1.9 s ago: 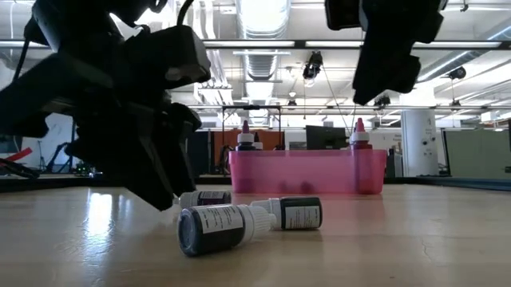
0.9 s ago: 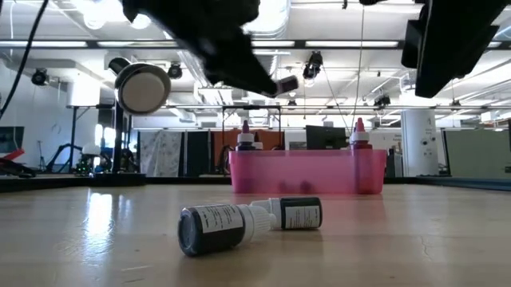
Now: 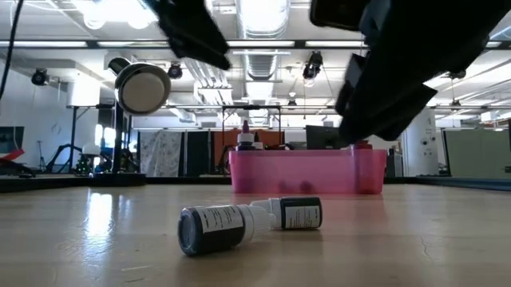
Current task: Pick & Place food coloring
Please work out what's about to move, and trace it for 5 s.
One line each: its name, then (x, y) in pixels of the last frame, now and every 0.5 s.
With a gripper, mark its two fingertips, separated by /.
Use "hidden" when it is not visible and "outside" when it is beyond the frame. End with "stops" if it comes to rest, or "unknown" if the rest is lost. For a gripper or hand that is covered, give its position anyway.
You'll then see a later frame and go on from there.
small dark food coloring bottle: (286, 214) (286, 214) (312, 204) (370, 205) (395, 206) (392, 201) hidden hidden hidden hidden hidden
robot's left gripper: (233, 70)/(234, 59) (135, 93)/(133, 75) (96, 107)/(91, 87) (104, 109)/(101, 92) (107, 115)/(105, 101) (112, 110)/(110, 93) (117, 106)/(117, 89) (117, 105)/(120, 84) (128, 120)/(125, 93) (192, 161)/(205, 142) (225, 240)/(262, 245)
robot's right gripper: (366, 114)/(356, 133) (305, 163)/(292, 175) (266, 143)/(265, 146) (345, 172)/(390, 183) (369, 216)/(421, 223) (386, 223)/(410, 224) (327, 92)/(334, 94) (303, 83)/(320, 88) (349, 70)/(367, 84) (475, 77)/(497, 94) (507, 68)/outside

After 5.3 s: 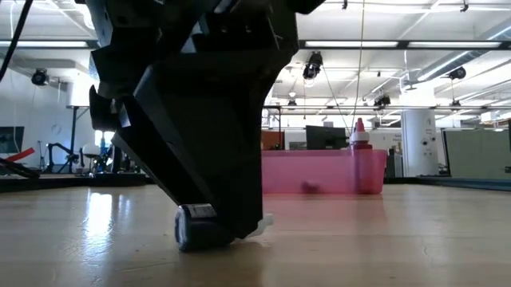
small dark food coloring bottle: (221, 226) (256, 156) (277, 113) hidden hidden hidden hidden hidden hidden hidden hidden
robot's left gripper: (221, 249)/(254, 258) (237, 244)/(246, 246) (297, 76)/(302, 74) (288, 96)/(297, 92) (290, 64)/(304, 56) (299, 7)/outside outside outside outside outside (158, 17)/outside
robot's right gripper: outside outside outside outside (490, 13)/(506, 43) (481, 17)/(496, 48) outside/(499, 1) outside outside outside outside

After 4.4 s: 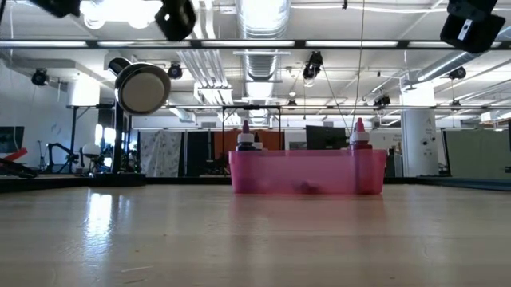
robot's left gripper: outside (163, 6)/outside (150, 50)/(142, 31) (145, 66)/(139, 46) (127, 91)/(120, 73) (123, 65)/(114, 46) (123, 70)/(114, 51) stops
robot's right gripper: outside outside outside outside outside/(419, 2) outside/(420, 18) (438, 25)/(415, 48) (423, 35)/(406, 56) (406, 48)/(396, 65) (437, 33)/(412, 47) (451, 30)/(420, 49)

